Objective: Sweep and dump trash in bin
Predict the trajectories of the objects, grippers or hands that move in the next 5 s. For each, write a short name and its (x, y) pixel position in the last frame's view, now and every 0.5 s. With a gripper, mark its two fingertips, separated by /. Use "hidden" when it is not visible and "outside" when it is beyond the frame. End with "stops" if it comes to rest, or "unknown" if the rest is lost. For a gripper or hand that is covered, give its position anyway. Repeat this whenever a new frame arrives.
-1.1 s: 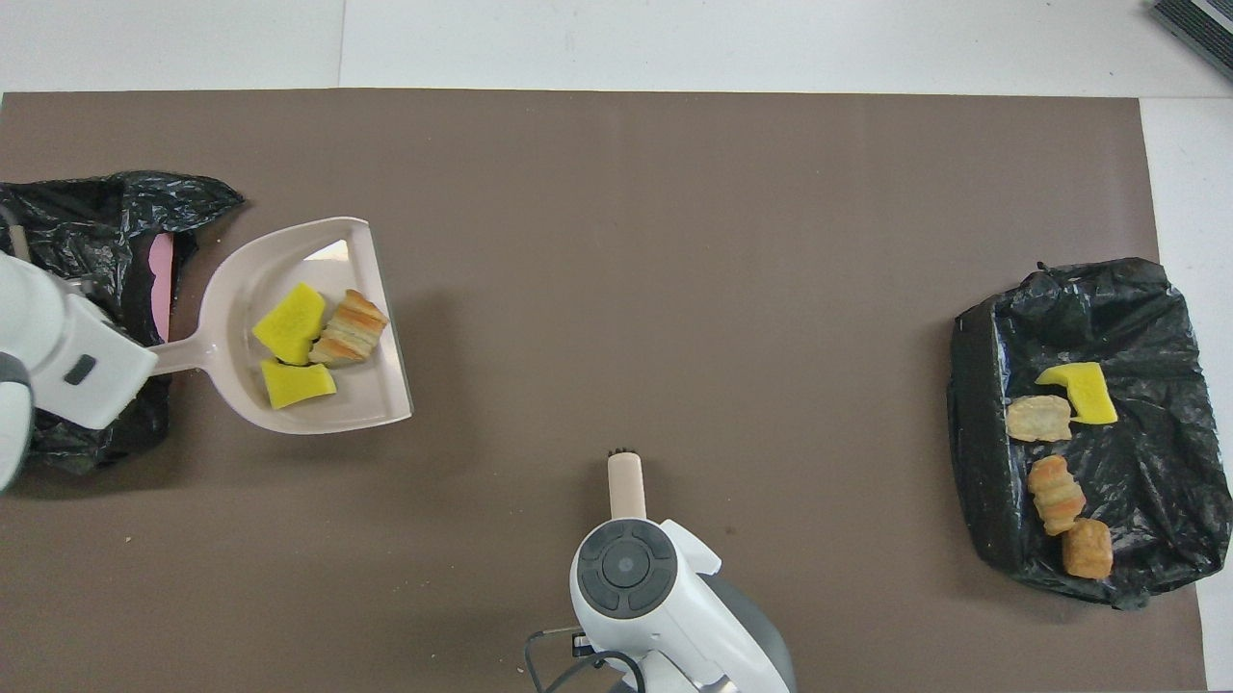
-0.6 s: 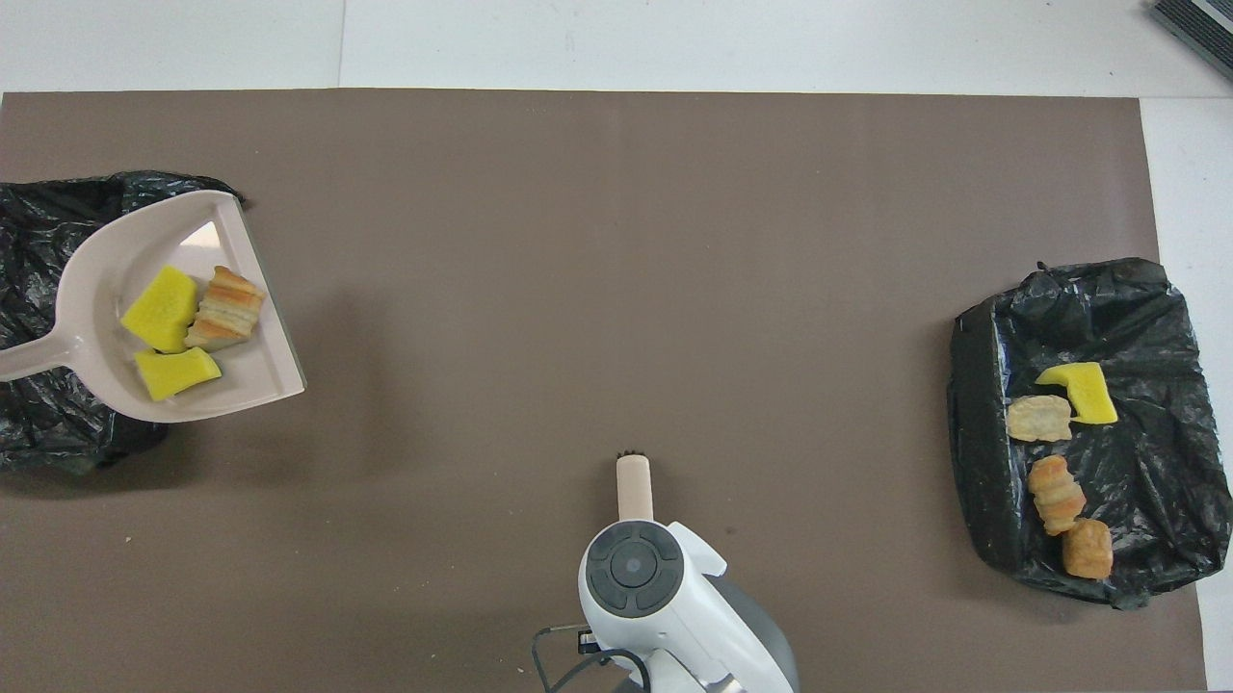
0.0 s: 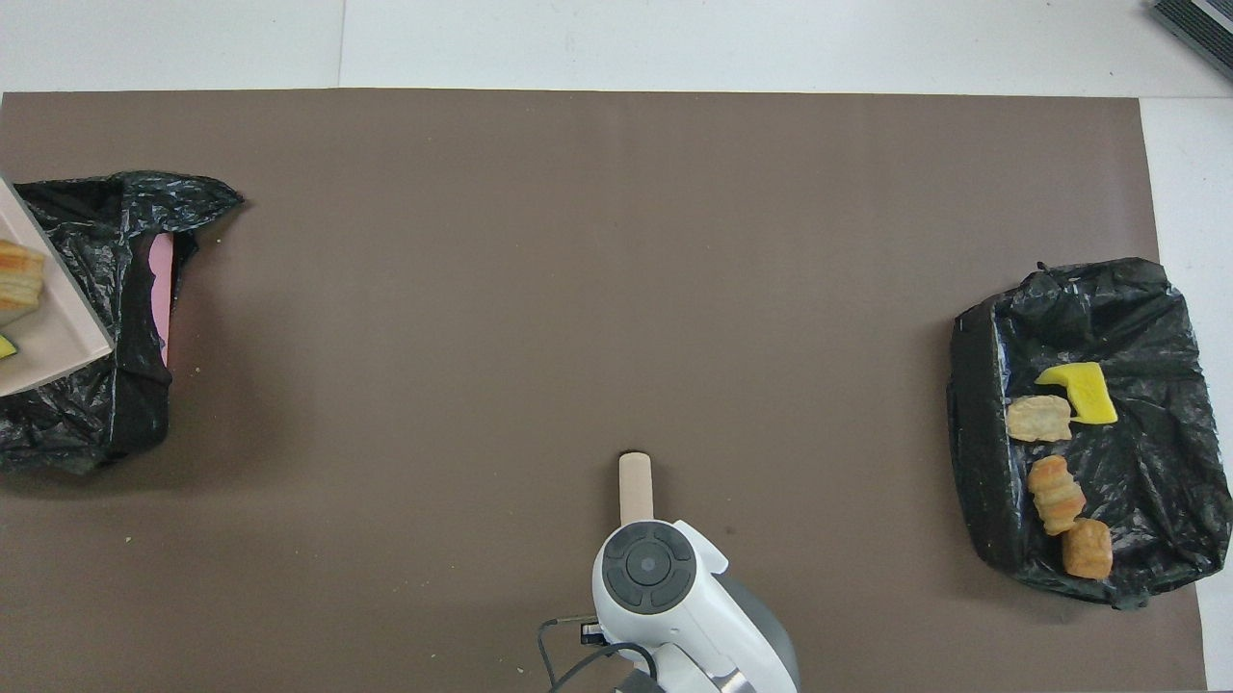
pale pink dustpan: (4, 289) (4, 314) hidden hidden hidden hidden (24, 307) (175, 270) (382, 273) (512, 260) (594, 254)
striped bread piece: (10, 279) hidden hidden (85, 331) (85, 331) (85, 331) (85, 331) (85, 331) hidden (85, 331) (85, 331)
small yellow sponge piece: (2, 348) hidden hidden hidden (0, 395) hidden hidden (0, 395) hidden (0, 395) (0, 395)
robot's left gripper: outside outside outside outside outside outside outside (6, 357)/outside (295, 385)/(270, 368) (488, 380)/(464, 373) (607, 363)/(583, 360)
robot's right gripper: (656, 641)/(632, 642) (661, 633)/(617, 635) (701, 512)/(624, 510) (760, 418)/(679, 413) (979, 299)/(888, 289) (1226, 335)/(1112, 327) outside/(1175, 374) outside/(1201, 377) outside/(1202, 362) outside/(1195, 363) outside/(1181, 366)

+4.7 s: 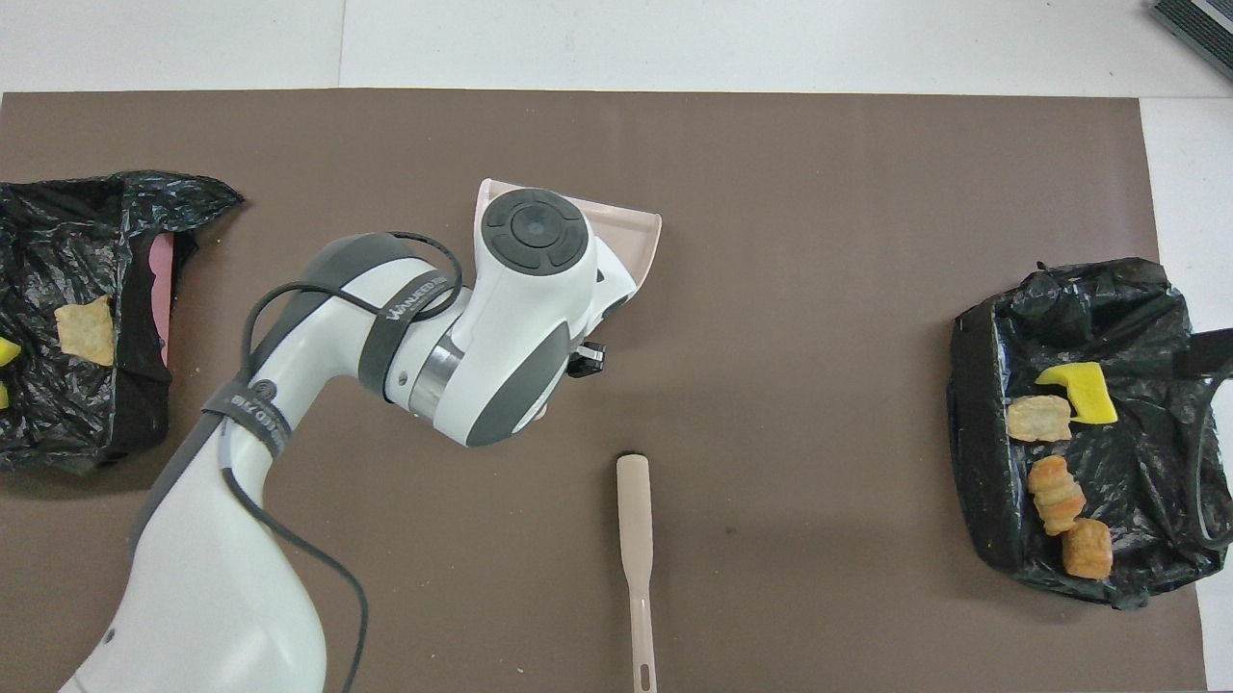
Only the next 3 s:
pale pink dustpan: (564, 256) (622, 252) stops
robot's left gripper: (557, 369)/(532, 365) (624, 357)/(600, 355) (638, 348)/(614, 347) (647, 340)/(580, 338) (423, 335)/(333, 325) (222, 358)/(117, 339) (131, 349)/(9, 332)
robot's right gripper: outside/(1183, 365) outside/(1184, 366) outside/(1189, 367) outside/(1178, 367) outside/(1164, 367) outside/(1153, 366) outside/(1160, 352)

